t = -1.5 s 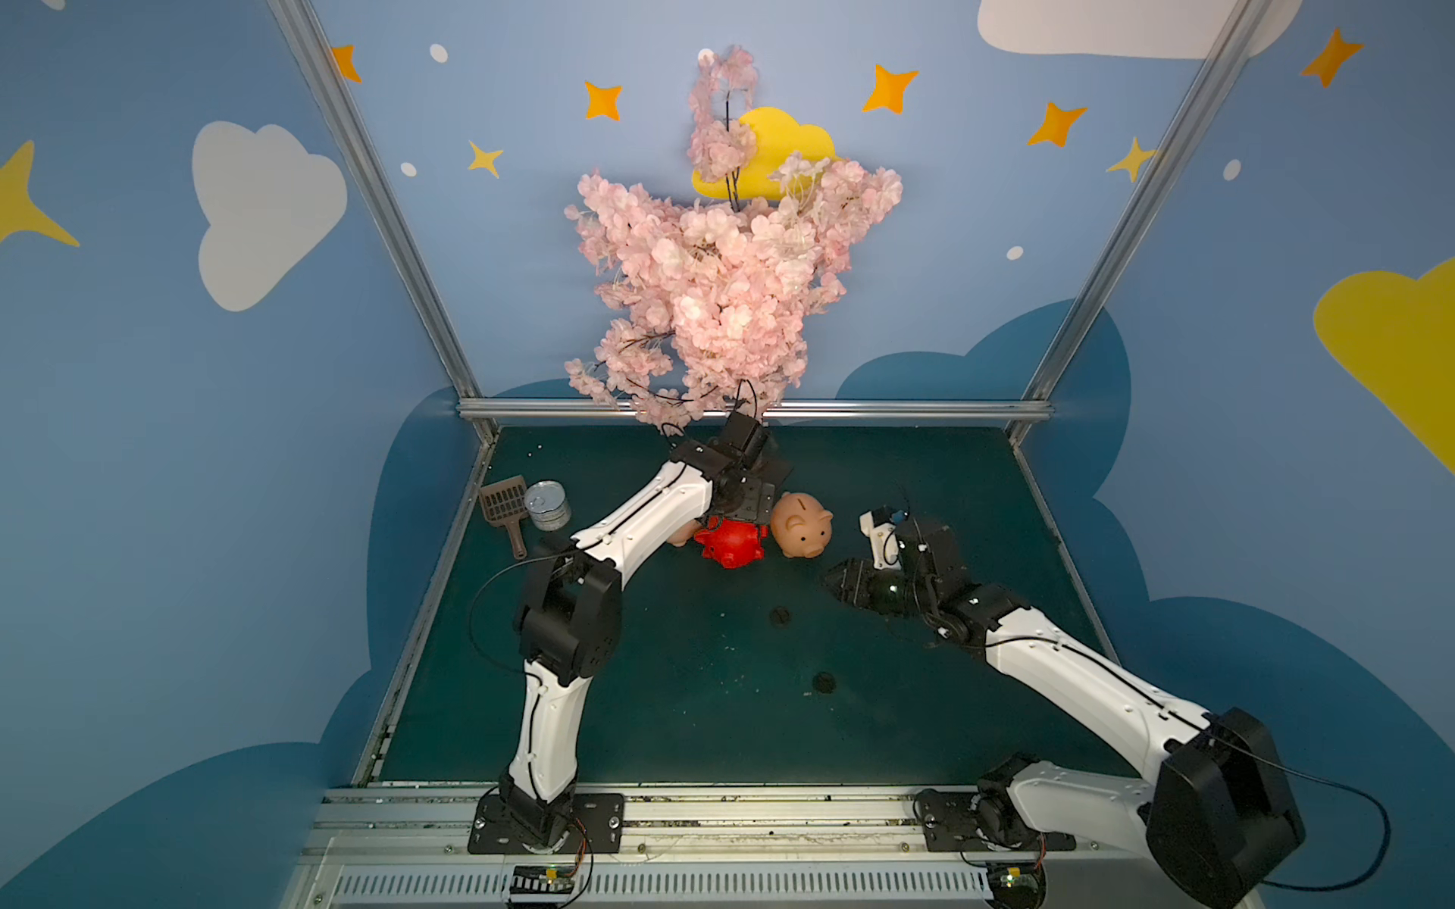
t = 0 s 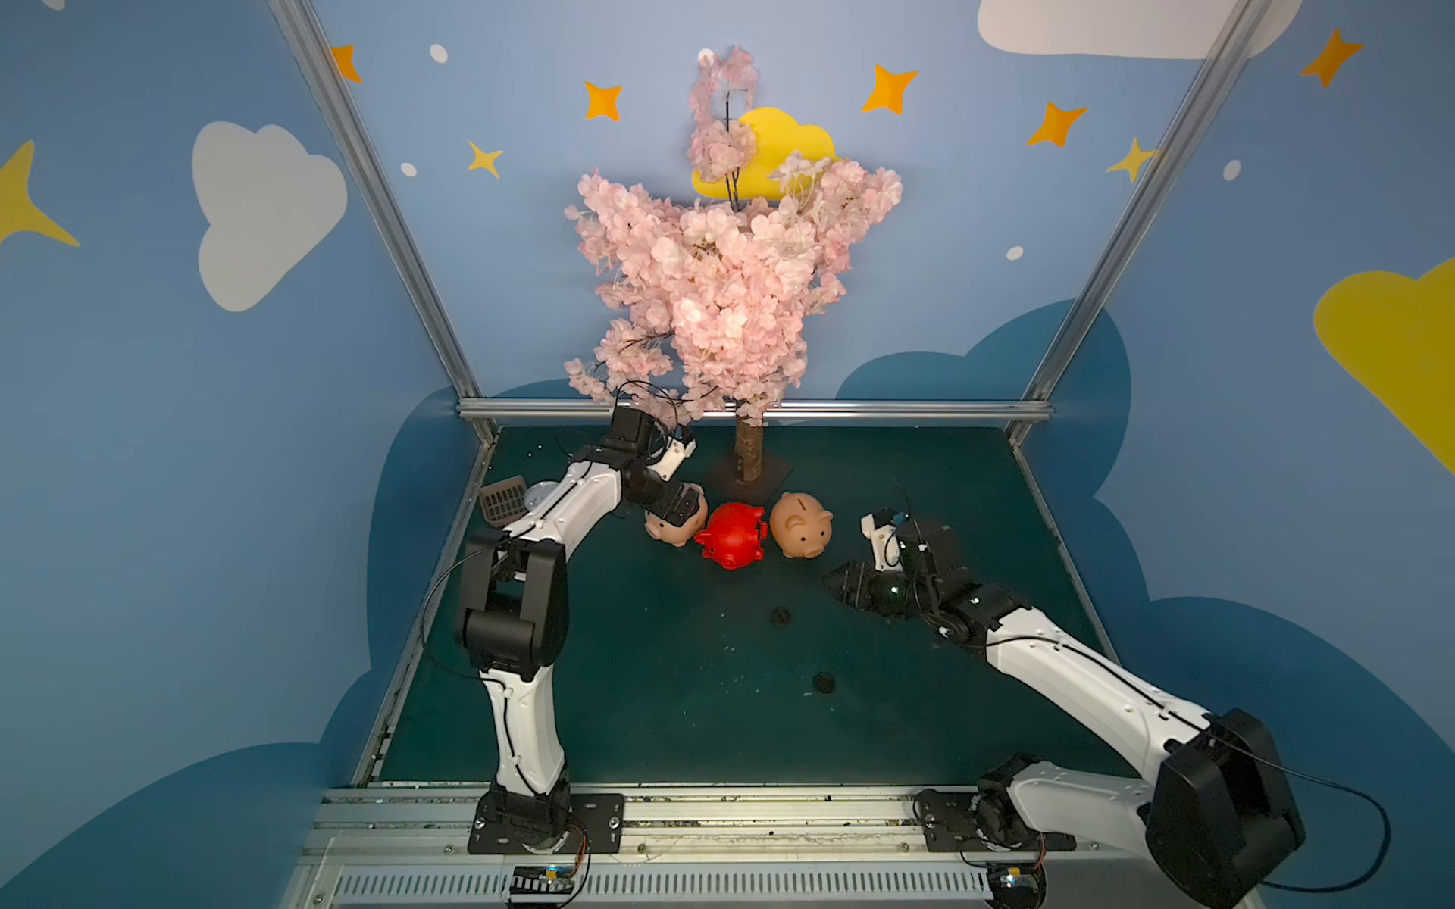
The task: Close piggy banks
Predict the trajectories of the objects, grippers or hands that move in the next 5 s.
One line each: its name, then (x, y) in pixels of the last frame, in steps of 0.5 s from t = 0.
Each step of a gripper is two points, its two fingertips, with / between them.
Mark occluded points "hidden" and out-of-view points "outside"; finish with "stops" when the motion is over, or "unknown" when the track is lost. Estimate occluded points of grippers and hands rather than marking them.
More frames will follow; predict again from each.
light pink piggy bank: (675, 514) (675, 514) (675, 514) (673, 515) (658, 534) (667, 553) (671, 562) (674, 562) (674, 567) (678, 601) (691, 623)
left gripper: (671, 525)/(693, 504) (668, 529)/(691, 509) (666, 534)/(689, 514) (664, 534)/(687, 514) (655, 547)/(676, 528) (663, 579)/(678, 552) (664, 575)/(678, 549) (659, 568)/(671, 544) (657, 573)/(668, 551) (654, 605)/(673, 588) (659, 625)/(682, 609)

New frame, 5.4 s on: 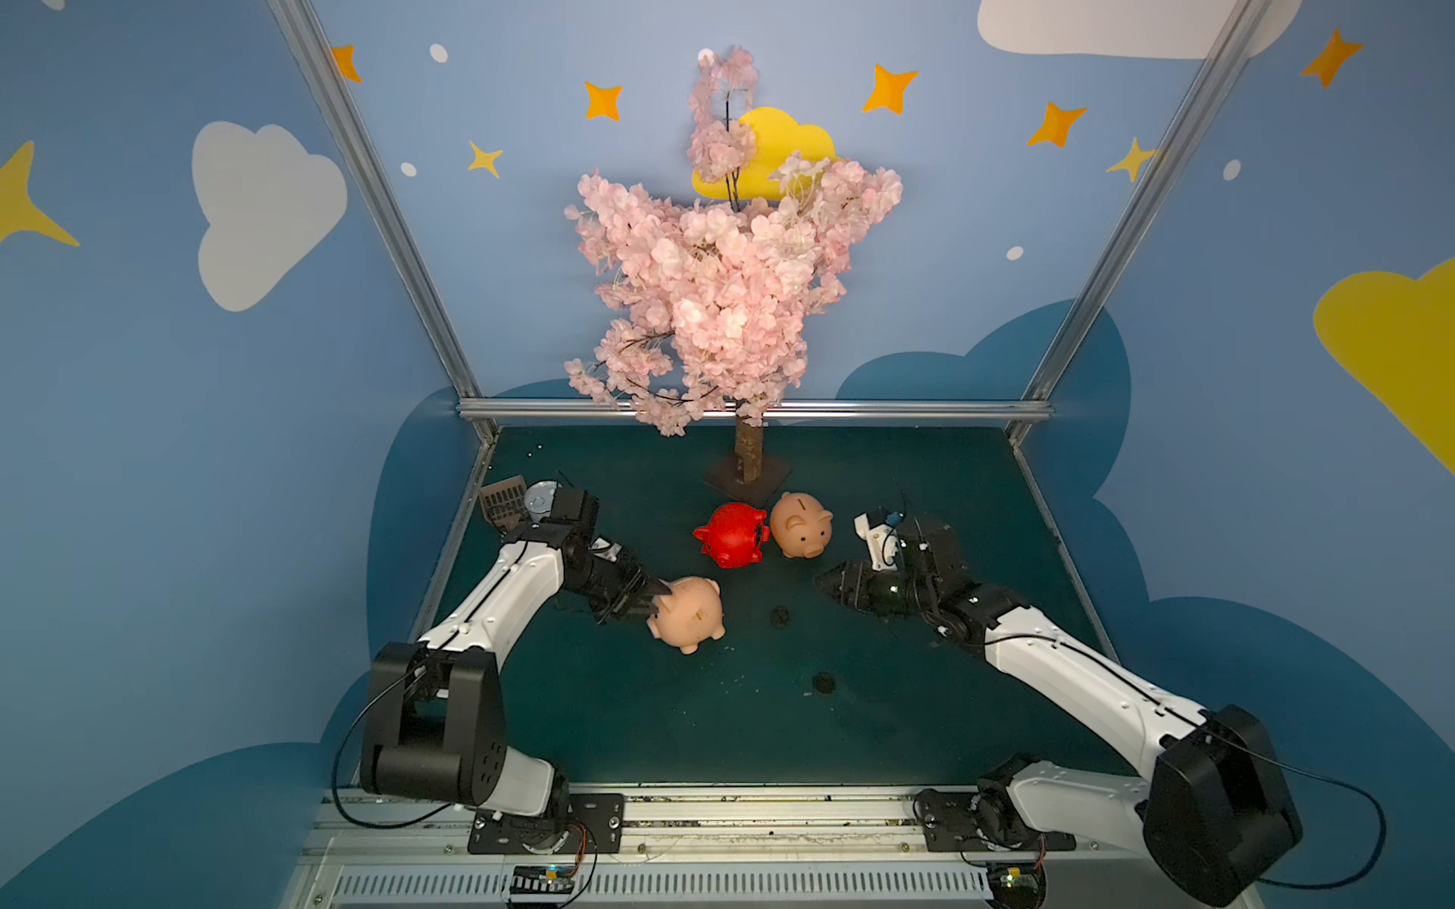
left gripper: (650, 616)/(671, 591) (641, 604)/(666, 579) (634, 609)/(662, 577) (648, 592)/(673, 570) (662, 575)/(684, 564) stops
right gripper: (825, 579)/(830, 595) (825, 579)/(830, 595) (827, 579)/(832, 595) (825, 585)/(830, 601) (823, 591)/(827, 607) (822, 604)/(829, 621) (824, 623)/(836, 643) (787, 613)/(804, 626) (771, 607)/(789, 618) stops

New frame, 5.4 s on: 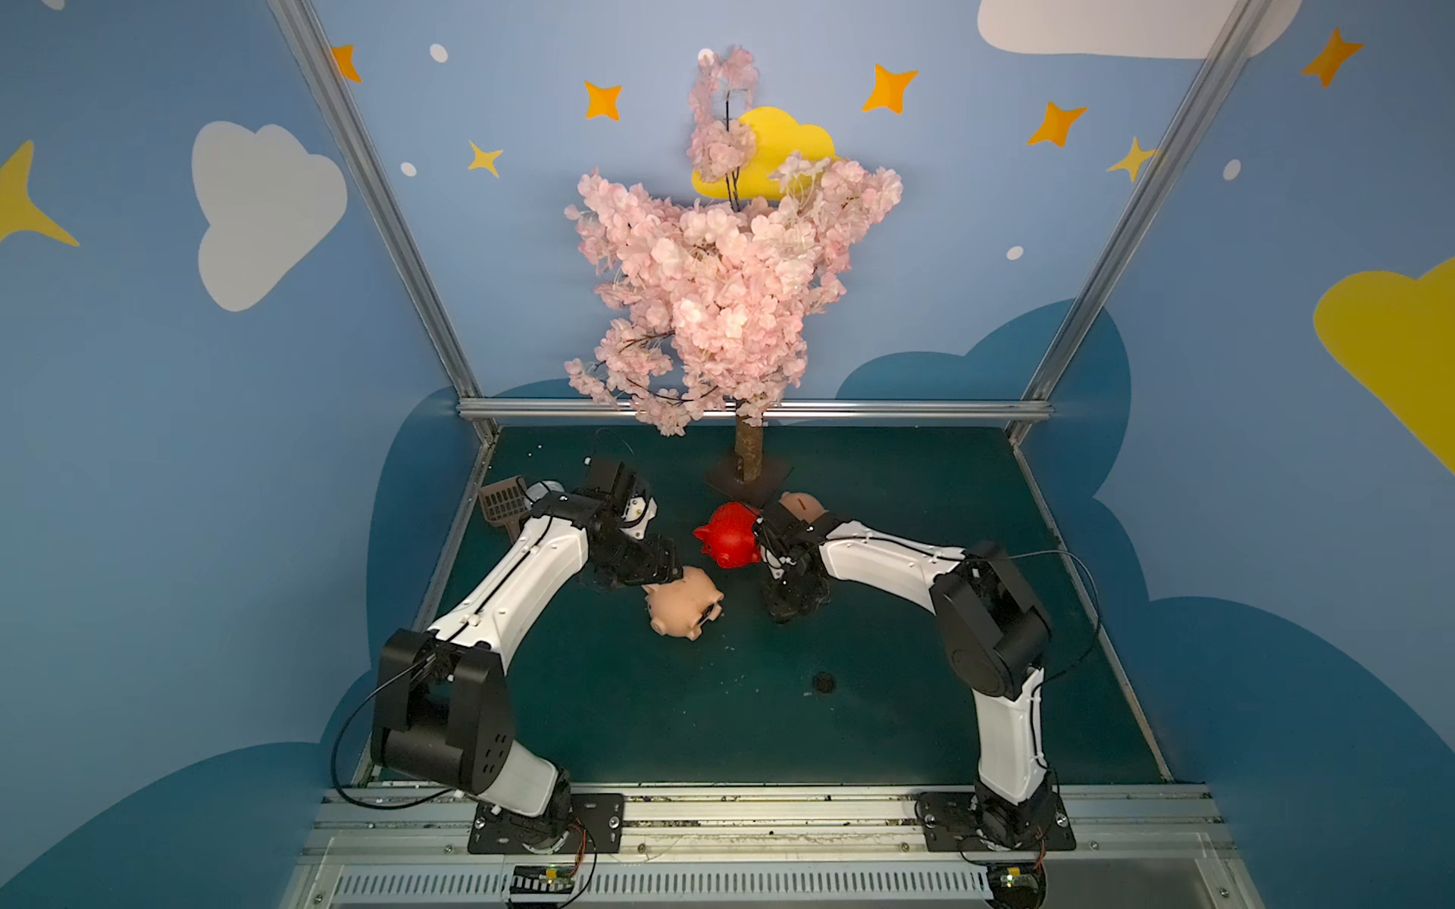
light pink piggy bank: (682, 600) (677, 598) (679, 601) (679, 601) (677, 600) (677, 602) (677, 602) (677, 602) (675, 603) (680, 608) (705, 624)
left gripper: (659, 584)/(684, 573) (659, 584)/(684, 573) (659, 584)/(684, 573) (659, 584)/(684, 573) (659, 584)/(684, 573) (672, 582)/(695, 569) (685, 586)/(705, 572) (689, 604)/(707, 590) (689, 609)/(707, 596) (693, 614)/(711, 600) (712, 625)/(729, 610)
right gripper: (768, 609)/(789, 618) (769, 610)/(789, 618) (771, 611)/(789, 618) (773, 612)/(788, 618) (775, 614)/(787, 618) (787, 603)/(792, 611) (794, 595)/(794, 607) stops

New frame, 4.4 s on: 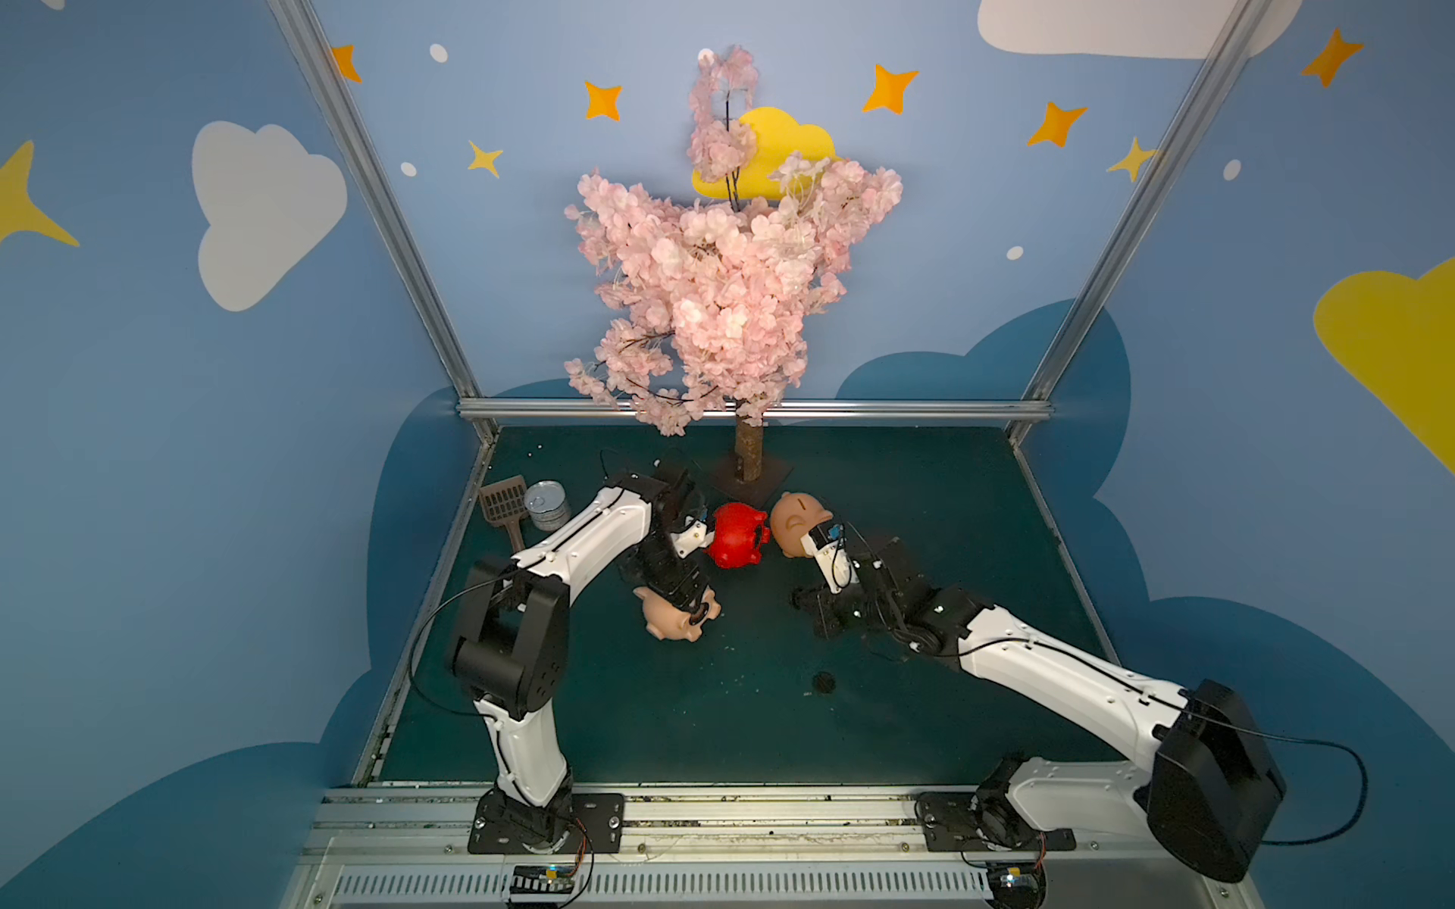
light pink piggy bank: (675, 604) (700, 620) (725, 636) (723, 643) (721, 643) (718, 636) stops
black round plug: (800, 598) (797, 606) (793, 614) (793, 614) (796, 614) (794, 628) (777, 632) (766, 643) (757, 641) stops
left gripper: (689, 611)/(707, 598) (708, 623)/(725, 608) (727, 634)/(743, 618) (734, 643)/(750, 627) (737, 645)/(753, 629) (731, 637)/(748, 622) stops
right gripper: (803, 593)/(803, 604) (799, 601)/(799, 612) (796, 609)/(796, 620) (796, 609)/(796, 620) (798, 609)/(798, 620) (797, 623)/(797, 634) (780, 628)/(779, 639) (771, 639)/(768, 650) (763, 638)/(759, 648) stops

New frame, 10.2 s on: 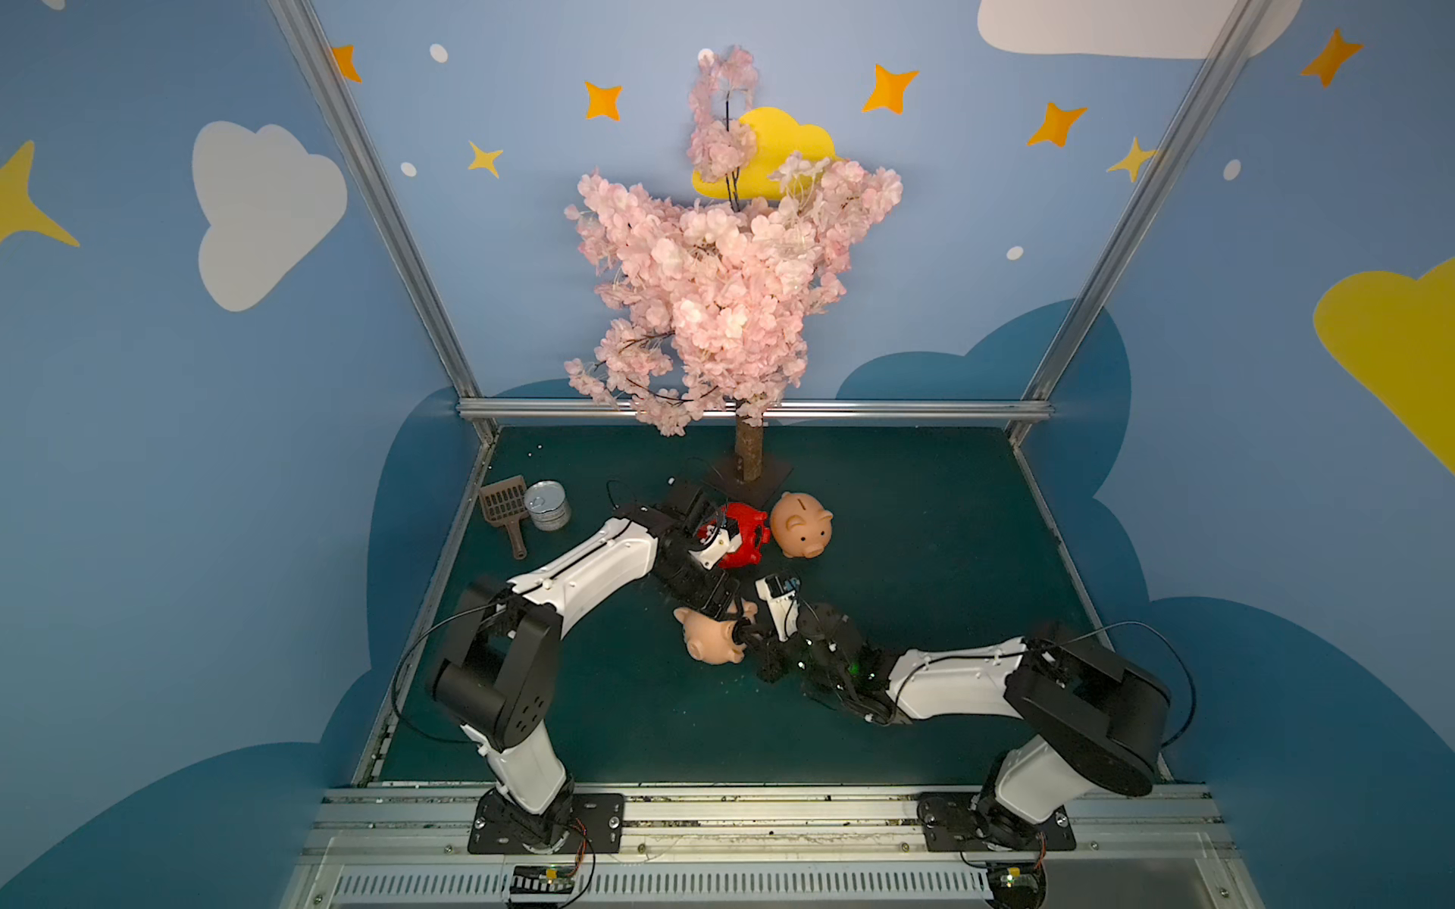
right gripper: (748, 627)/(743, 636) (748, 627)/(743, 636) (748, 627)/(744, 636) (748, 625)/(746, 634) (746, 623)/(744, 634) (746, 623)/(743, 634) (746, 623)/(743, 634) (748, 623)/(748, 641) (776, 613)/(778, 632) (803, 600)/(807, 621) (818, 591)/(823, 611)

